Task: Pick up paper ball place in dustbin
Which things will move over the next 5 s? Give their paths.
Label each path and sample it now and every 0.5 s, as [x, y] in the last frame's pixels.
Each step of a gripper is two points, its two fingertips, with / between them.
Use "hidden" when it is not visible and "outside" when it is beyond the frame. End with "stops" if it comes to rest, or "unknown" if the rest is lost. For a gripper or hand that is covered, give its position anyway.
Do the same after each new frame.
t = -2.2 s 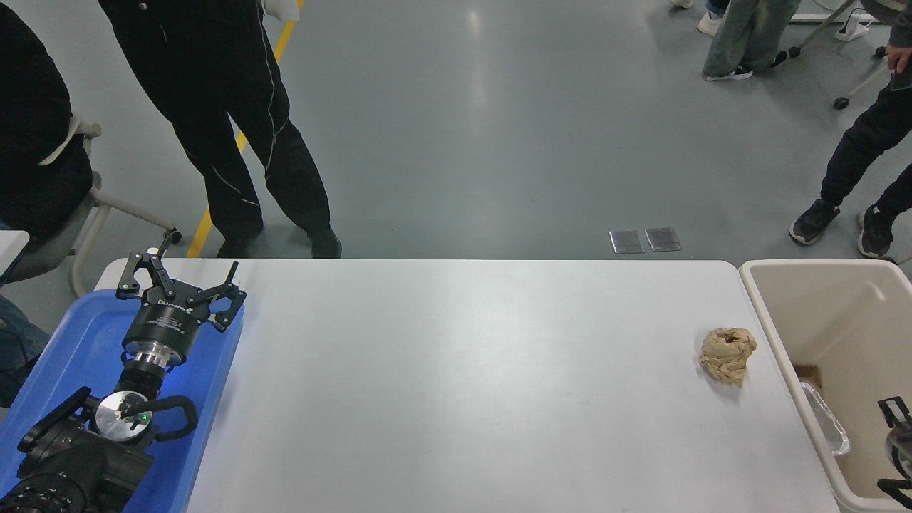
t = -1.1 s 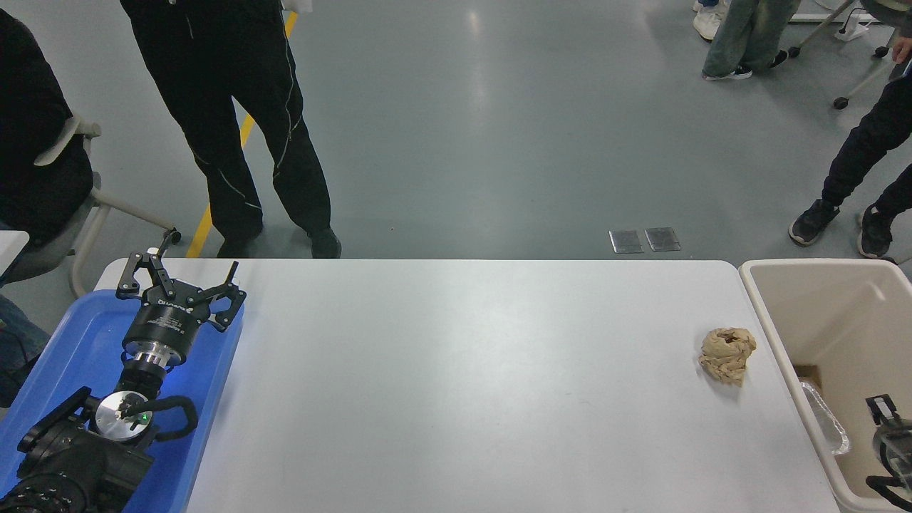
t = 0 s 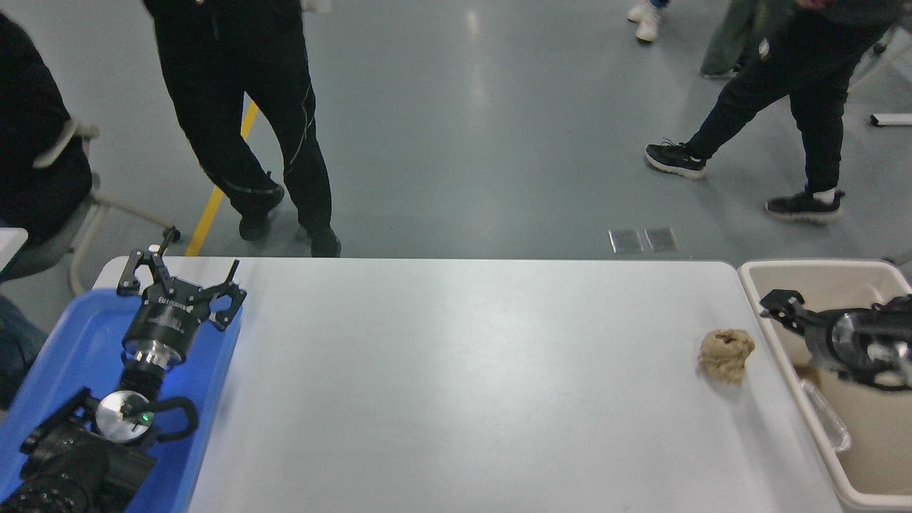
robot's right gripper: [767, 315]/[812, 361] [641, 278]/[702, 303] [603, 279]/[678, 299] [573, 320]/[657, 327] [610, 298]/[689, 312] [636, 263]/[690, 302] [686, 313]/[735, 350] [705, 333]/[755, 365] [706, 338]/[748, 360] [732, 356]/[732, 356] [718, 341]/[718, 341]

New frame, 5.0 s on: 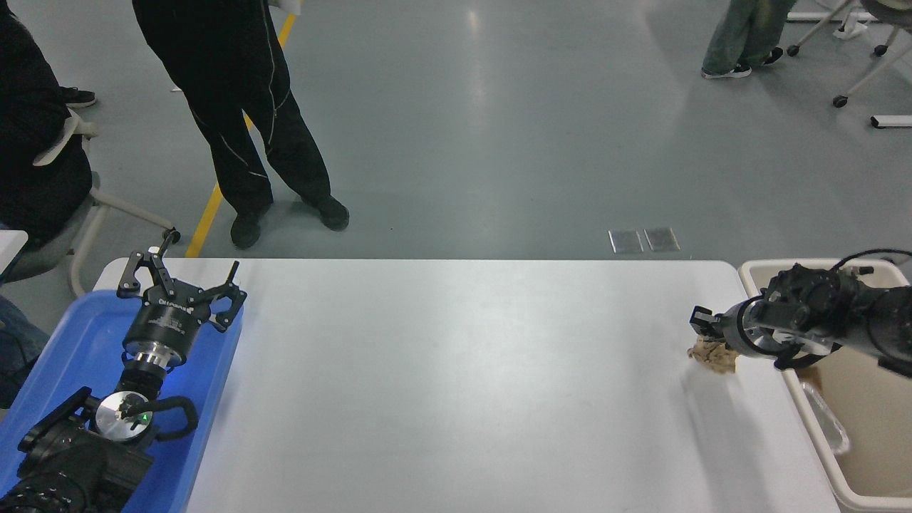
crumpled brown paper ball: [715, 351] [697, 345] [698, 296] [711, 237] [755, 245] [836, 284] [888, 333] [888, 379] hidden hidden hidden
robot's right gripper: [717, 341]/[717, 341] [693, 336]/[693, 336] [690, 298]/[690, 298] [697, 222]/[697, 222] [752, 232]/[752, 232] [833, 270]/[833, 270] [899, 320]/[899, 320] [904, 375]/[904, 375] [887, 360]/outside [867, 327]/[905, 379] [748, 292]/[795, 334]

